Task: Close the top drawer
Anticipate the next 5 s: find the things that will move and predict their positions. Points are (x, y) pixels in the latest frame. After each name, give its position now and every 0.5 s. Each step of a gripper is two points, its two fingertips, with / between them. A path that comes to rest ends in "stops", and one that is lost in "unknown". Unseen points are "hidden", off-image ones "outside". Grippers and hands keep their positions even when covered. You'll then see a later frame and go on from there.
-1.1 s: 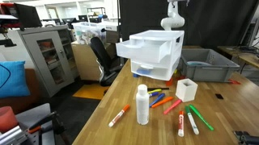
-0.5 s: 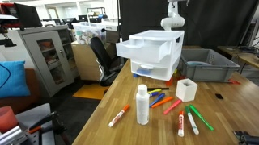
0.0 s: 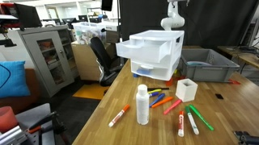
gripper: (106, 10)/outside (120, 13)/(107, 1) (126, 52)/(121, 33) (127, 48)/(123, 30) (131, 63)/(131, 43) (124, 65)/(125, 55) (125, 60)/(125, 60) (130, 56)/(130, 55) (132, 54)/(132, 54) (133, 54)/(133, 54) (134, 54)/(134, 54)

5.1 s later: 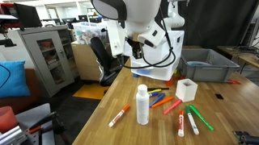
translucent plastic drawer: (149, 45) (150, 44) (152, 43) (153, 43) (155, 42) stops
gripper: (134, 54)/(134, 54) (135, 52)/(135, 52) (137, 53)/(137, 52) (140, 52)/(140, 52) (143, 53)/(143, 53) (146, 50)/(146, 50) (148, 51)/(148, 50) (141, 48)/(141, 48) (122, 51)/(122, 50) (117, 54)/(113, 50) (117, 54)/(113, 50)

